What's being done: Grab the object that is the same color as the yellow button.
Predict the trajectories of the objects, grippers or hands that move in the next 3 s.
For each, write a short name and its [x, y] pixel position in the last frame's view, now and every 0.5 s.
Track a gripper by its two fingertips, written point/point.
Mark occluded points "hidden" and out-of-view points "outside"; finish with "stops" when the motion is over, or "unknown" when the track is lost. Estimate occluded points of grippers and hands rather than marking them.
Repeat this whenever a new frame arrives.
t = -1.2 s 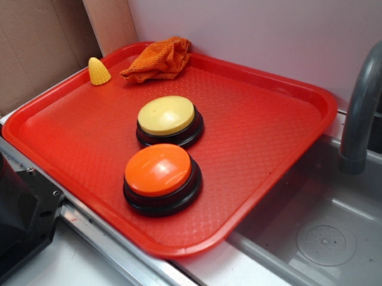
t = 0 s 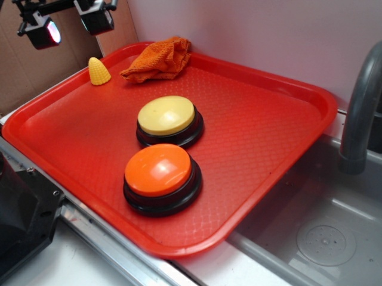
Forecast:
yellow toy corn: [99, 72] [99, 72] [99, 72] [98, 72] [100, 71] [94, 52] [91, 18]
robot's right gripper: [69, 46]/[111, 35] [79, 57]/[120, 45] [87, 60]/[124, 49] [86, 75]/[122, 65] [96, 83]/[127, 75] [92, 80]/[118, 74] [91, 34]/[120, 31]

